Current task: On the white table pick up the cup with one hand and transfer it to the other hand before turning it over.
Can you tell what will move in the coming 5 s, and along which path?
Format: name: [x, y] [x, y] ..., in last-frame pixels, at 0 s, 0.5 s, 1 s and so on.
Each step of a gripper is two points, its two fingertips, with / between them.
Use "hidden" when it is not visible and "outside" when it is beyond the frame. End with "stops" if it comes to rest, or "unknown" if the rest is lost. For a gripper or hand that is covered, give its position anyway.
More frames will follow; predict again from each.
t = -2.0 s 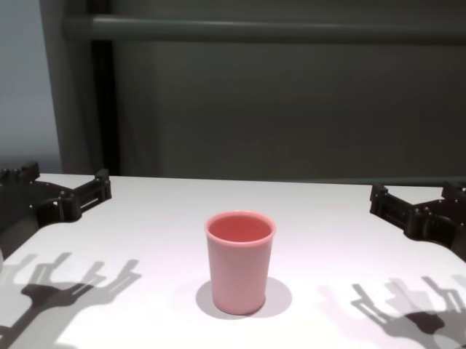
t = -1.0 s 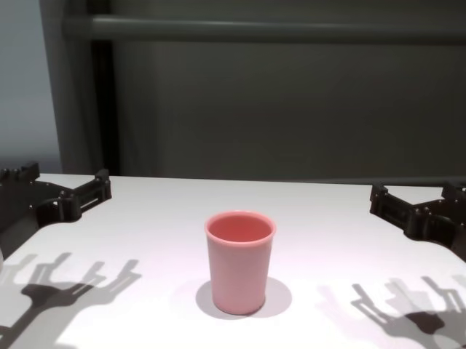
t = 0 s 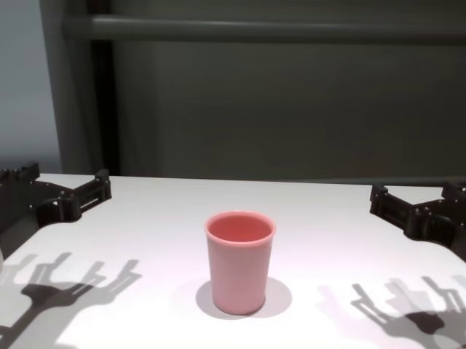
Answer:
robot's left gripper: [35, 167]/[100, 173] [35, 167]/[100, 173] [35, 167]/[100, 173] [35, 167]/[100, 173] [35, 166]/[100, 173] [37, 159]/[102, 168] [49, 130]/[111, 148] [76, 92]/[127, 129] [110, 76]/[142, 131] [145, 83]/[148, 152] [173, 100]/[152, 172]

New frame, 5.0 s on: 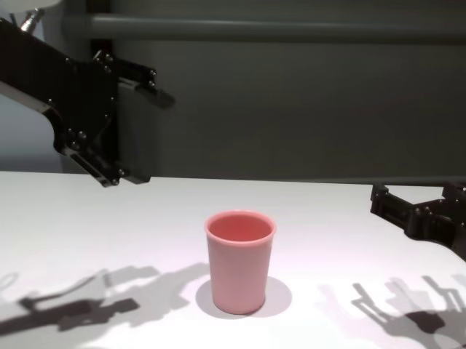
robot's left gripper: [173, 100]/[152, 172] [205, 119]/[171, 190] [227, 148]/[183, 216] [237, 176]/[187, 240] [250, 197]/[197, 258] [254, 212]/[200, 270] [252, 223]/[196, 280] [250, 231]/[194, 286] [249, 235]/[192, 289] stops

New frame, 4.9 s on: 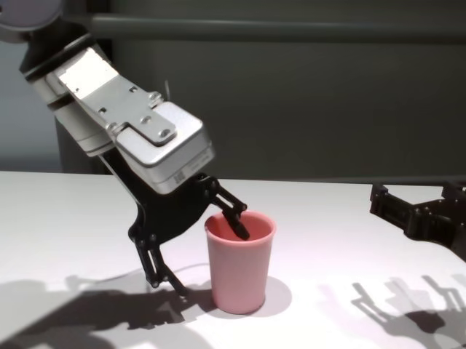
pink plastic cup: [240, 262] [240, 262] [240, 262] [232, 257] [233, 249] [236, 243] [242, 219] [245, 173] [258, 92] [276, 61] [288, 39]
robot's left gripper: [248, 236]/[192, 289] [247, 239]/[193, 288] [239, 247]/[202, 282] [227, 256]/[212, 270] [220, 258]/[215, 263] [223, 255]/[219, 259] [233, 234]/[230, 239] [245, 180]/[243, 185] [256, 105]/[257, 109] [271, 68]/[272, 72] [282, 44]/[284, 47]

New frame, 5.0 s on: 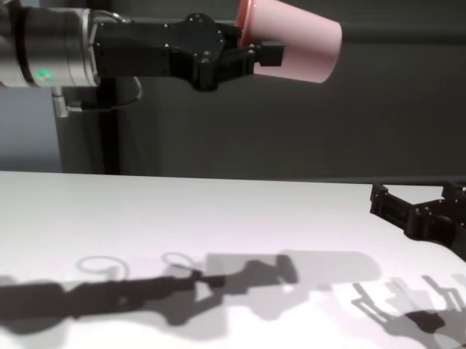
pink plastic cup: [288, 39] [293, 18] [291, 4] [298, 4] [308, 6] [315, 8] [322, 9] [330, 10] stops
robot's left gripper: [282, 44]/[284, 47] [286, 16]/[288, 18] [287, 1]/[288, 3] [293, 3]/[295, 5] [303, 4]/[304, 6] [310, 5]/[312, 7] [319, 7]/[321, 9] [326, 7]/[328, 9] stops
robot's right gripper: [380, 183]/[448, 182] [380, 183]/[448, 182] [380, 183]/[448, 182] [380, 183]/[448, 182] [380, 183]/[448, 182] [380, 183]/[448, 182] [380, 183]/[448, 182] [380, 183]/[448, 182] [380, 183]/[448, 182] [379, 180]/[447, 180] [385, 161]/[451, 167]

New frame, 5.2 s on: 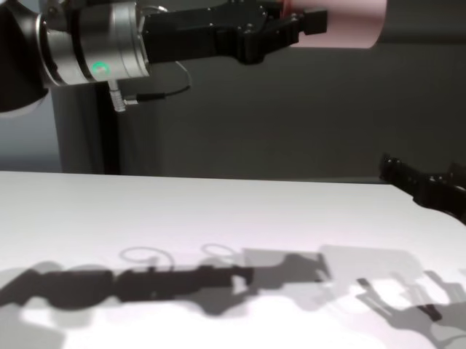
robot's right gripper: [391, 152]/[456, 162] [421, 122]/outside [452, 87]/outside outside outside outside outside/[450, 24] outside/[427, 9] outside/[414, 17] outside/[401, 22] outside/[385, 21]

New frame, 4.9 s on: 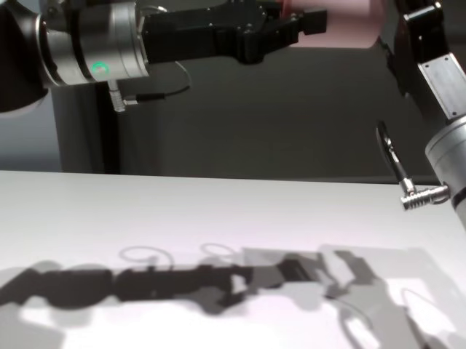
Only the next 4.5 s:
robot's right gripper: outside/[388, 21] outside/[378, 18] outside/[370, 20] outside/[361, 23] outside/[356, 24] outside/[354, 25] outside/[352, 26] outside/[347, 27] outside/[347, 26] outside/[353, 24]

